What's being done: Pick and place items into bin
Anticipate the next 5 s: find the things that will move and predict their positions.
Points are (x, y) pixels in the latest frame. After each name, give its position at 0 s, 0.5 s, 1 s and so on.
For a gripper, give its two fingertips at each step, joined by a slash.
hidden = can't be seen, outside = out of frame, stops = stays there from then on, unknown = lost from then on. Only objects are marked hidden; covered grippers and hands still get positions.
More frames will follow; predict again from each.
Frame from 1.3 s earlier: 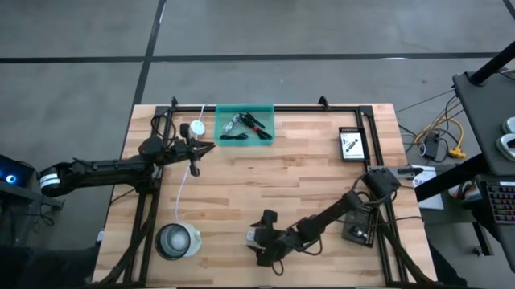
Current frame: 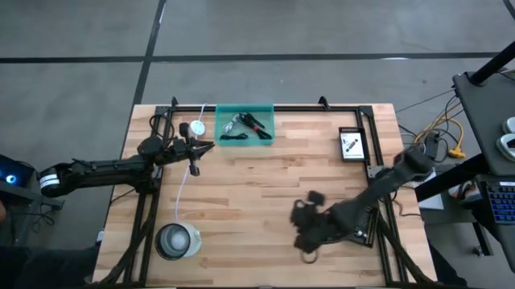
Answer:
robot's left gripper: (214, 143)/(214, 144) (214, 143)/(215, 144) (214, 143)/(214, 144) (215, 144)/(215, 144) (215, 144)/(215, 144) (215, 144)/(215, 145) (217, 152)/(217, 153) (217, 159)/(217, 160) stops
robot's right gripper: (294, 222)/(296, 215) (339, 225)/(343, 219) (356, 224)/(361, 218) (346, 221)/(355, 208) (302, 221)/(302, 210) (292, 179)/(292, 174) (298, 166)/(298, 166) (308, 159)/(308, 159) (316, 163)/(316, 163) (323, 164)/(323, 164) (323, 165)/(323, 165)

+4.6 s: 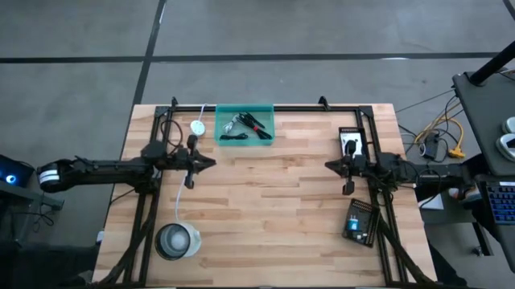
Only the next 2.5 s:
robot's left gripper: (216, 162)/(216, 163) (216, 162)/(216, 162) (210, 164)/(210, 164) (206, 166)/(206, 166) stops

